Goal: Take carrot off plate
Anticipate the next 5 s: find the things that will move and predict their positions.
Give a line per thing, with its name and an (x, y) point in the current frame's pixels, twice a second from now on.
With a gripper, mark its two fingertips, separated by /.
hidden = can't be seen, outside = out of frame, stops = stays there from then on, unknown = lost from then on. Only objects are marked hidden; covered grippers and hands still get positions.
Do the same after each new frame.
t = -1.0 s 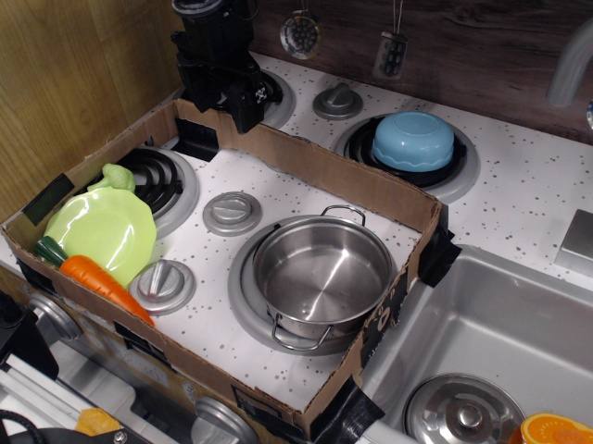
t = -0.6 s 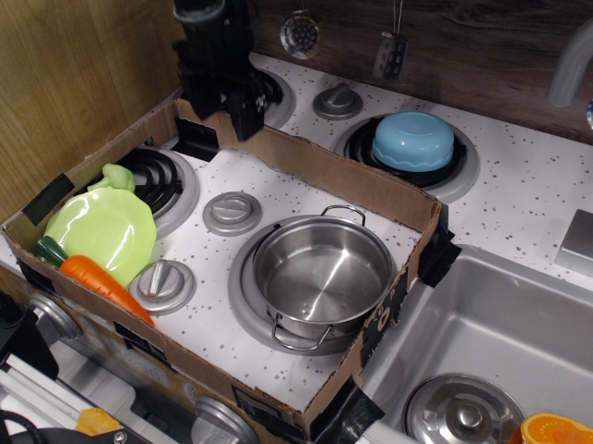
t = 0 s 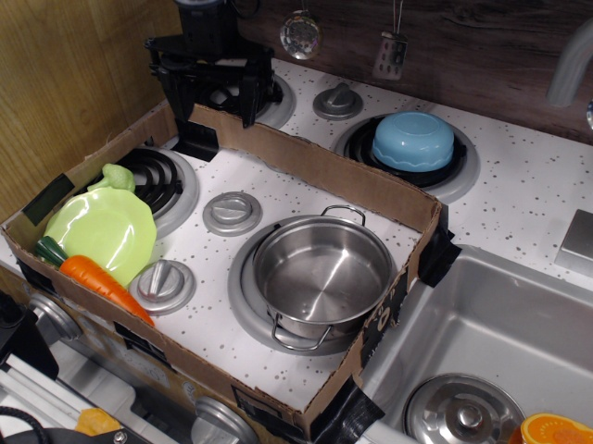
orange toy carrot: (95, 279) (95, 279) (95, 279) (95, 279) (95, 279) (92, 277) (94, 273) (99, 259) (105, 244) (155, 174) (219, 130)
black robot gripper: (183, 121)/(247, 127) (151, 137)/(217, 124) (107, 161)/(158, 130) (74, 203)/(125, 164) (41, 231)/(95, 190) (52, 255)/(101, 210) (57, 263)/(107, 216) (60, 246)/(95, 214) (62, 229)/(84, 212) (110, 165)/(129, 150) (171, 124)/(189, 109)

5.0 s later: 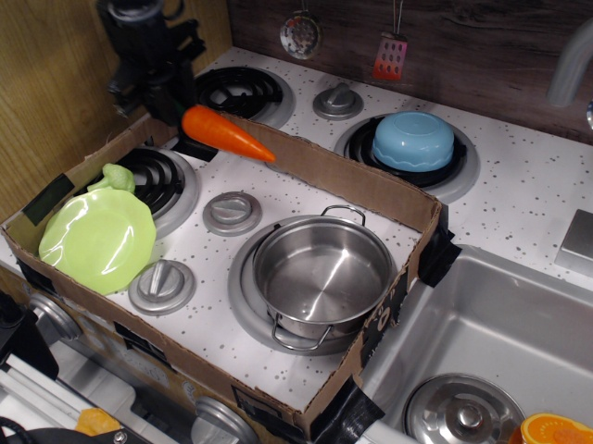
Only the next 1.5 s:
orange toy carrot: (219, 130) (242, 139) (240, 158) (228, 166)
black robot gripper: (171, 124)/(189, 109) (196, 129)/(214, 112) (191, 132)/(219, 110) (170, 141)/(214, 109)

